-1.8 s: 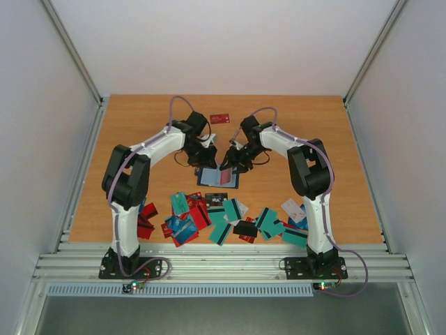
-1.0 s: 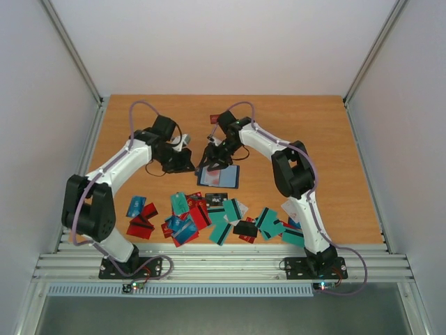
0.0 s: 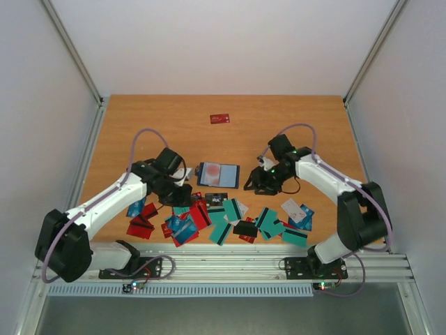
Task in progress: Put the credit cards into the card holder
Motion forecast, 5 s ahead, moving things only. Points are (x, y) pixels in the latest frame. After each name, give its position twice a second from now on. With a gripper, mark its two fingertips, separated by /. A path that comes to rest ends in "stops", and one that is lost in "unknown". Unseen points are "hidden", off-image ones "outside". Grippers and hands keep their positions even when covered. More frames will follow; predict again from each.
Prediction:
robot's left gripper: (191, 204)/(192, 204) (231, 205)/(232, 205) (239, 213)/(243, 214) (210, 228)/(218, 230) (209, 232)/(217, 235) (216, 237)/(224, 240) (210, 232)/(218, 235) (218, 223)/(227, 227) (219, 227)/(225, 230) (221, 231)/(226, 233) (220, 231)/(226, 234)
robot's right gripper: (244, 189)/(255, 192) (261, 200)/(276, 207) (262, 218)/(276, 227) (256, 230)/(268, 239) (244, 244)/(259, 251) (228, 243)/(243, 249) (221, 241)/(233, 247) (222, 241)/(233, 247) (221, 243)/(230, 248) (224, 245)/(229, 248) (226, 239)/(226, 239)

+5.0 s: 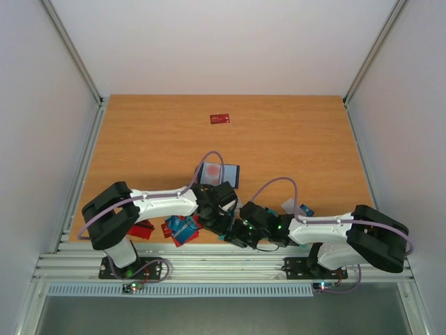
teal card with black stripe: (226, 230) (228, 222) (241, 187) (233, 155) (228, 151) (227, 144) (228, 145) (225, 152) (215, 163) stops
robot's left gripper: (220, 230)/(225, 233) (206, 202)/(228, 210) (192, 172)/(217, 177) (200, 150)/(212, 146) (212, 149)/(217, 145) (217, 148)/(220, 145) (225, 146)/(225, 146) (222, 153)/(222, 153) (213, 164)/(213, 164) stops
robot's right gripper: (225, 238)/(226, 238) (226, 231)/(226, 231) (240, 199)/(240, 199) (235, 169)/(235, 169) (232, 166)/(232, 166) (231, 160)/(231, 160) (232, 162)/(232, 162) (235, 160)/(238, 164) (233, 169)/(243, 175) (230, 171)/(237, 177) (230, 173)/(235, 177)

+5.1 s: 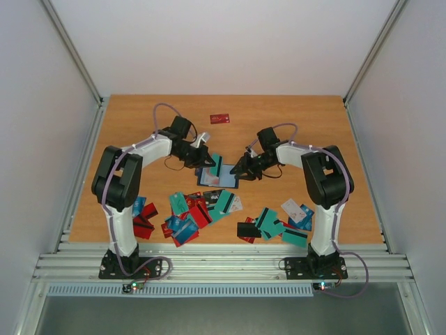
teal card with black stripe: (216, 165) (215, 168) (215, 171) (216, 172) (218, 172) (219, 173) (220, 173) (221, 174) (221, 174) (223, 175) (227, 175)
robot's left gripper: (214, 165)/(214, 165) (213, 168)/(213, 168) (213, 172)/(214, 172) (216, 172)/(216, 172) (217, 172)/(217, 172) (218, 173)/(218, 173) (219, 174)/(219, 174) (220, 174)/(220, 174) (219, 175)/(219, 174) (224, 175)/(224, 175) (227, 175)/(227, 175)
robot's right gripper: (231, 173)/(235, 177) (231, 176)/(234, 179) (232, 177)/(234, 179) (232, 177)/(234, 180) (232, 177)/(235, 179) (232, 176)/(236, 179) (238, 174)/(242, 177) (239, 176)/(241, 177) stops

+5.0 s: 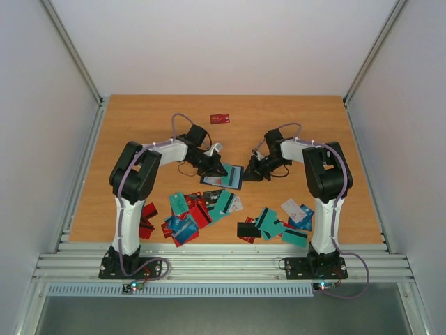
robot's left gripper: (227, 175)/(227, 175) (230, 176)/(230, 176) (230, 176)/(231, 176) (226, 178)/(231, 177) (216, 181)/(229, 178) (201, 174)/(217, 174) (188, 169)/(202, 173) (192, 170)/(199, 172) (199, 172)/(200, 172) (203, 176)/(204, 176) (203, 176)/(204, 176)

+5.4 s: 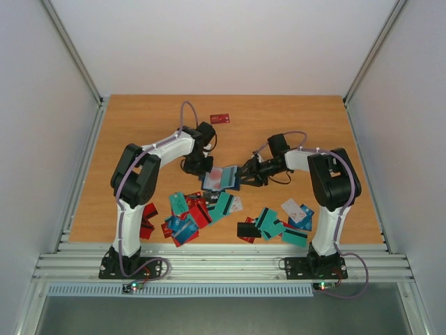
robot's left gripper: (203, 177)/(204, 177) (203, 176)/(204, 177) (205, 177)/(206, 177) (211, 178)/(212, 178) (213, 179)/(214, 179) (214, 175)/(214, 175) (217, 176)/(218, 176) (213, 177)/(221, 174) (202, 172)/(211, 168) (204, 177)/(209, 175) (207, 180)/(210, 179)
robot's right gripper: (235, 175)/(240, 182) (231, 174)/(237, 180) (223, 169)/(228, 175) (217, 168)/(223, 174) (216, 170)/(222, 177) (219, 169)/(225, 176) (220, 170)/(225, 176) (221, 171)/(226, 177) (222, 170)/(227, 177) (224, 164)/(230, 169) (221, 164)/(226, 167)

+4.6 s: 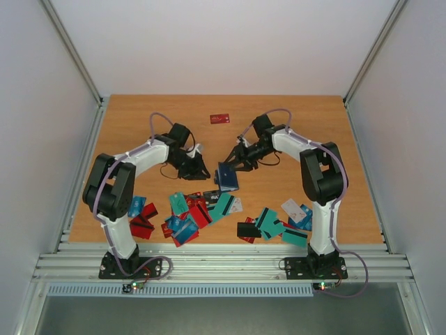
robot's left gripper: (206, 178)/(209, 176) (207, 182)/(210, 181) (212, 184)/(214, 183) (217, 181)/(219, 180) (218, 183)/(221, 182) (218, 182)/(221, 181) (218, 182)/(221, 181) (218, 182)/(221, 181) (214, 176)/(220, 174) (215, 170)/(220, 168) (214, 174)/(219, 173)
robot's right gripper: (224, 165)/(230, 169) (221, 169)/(226, 173) (219, 172)/(224, 176) (219, 172)/(224, 176) (220, 172)/(225, 175) (225, 172)/(229, 175) (226, 177)/(229, 178) (227, 179)/(227, 179) (227, 177)/(227, 177) stops

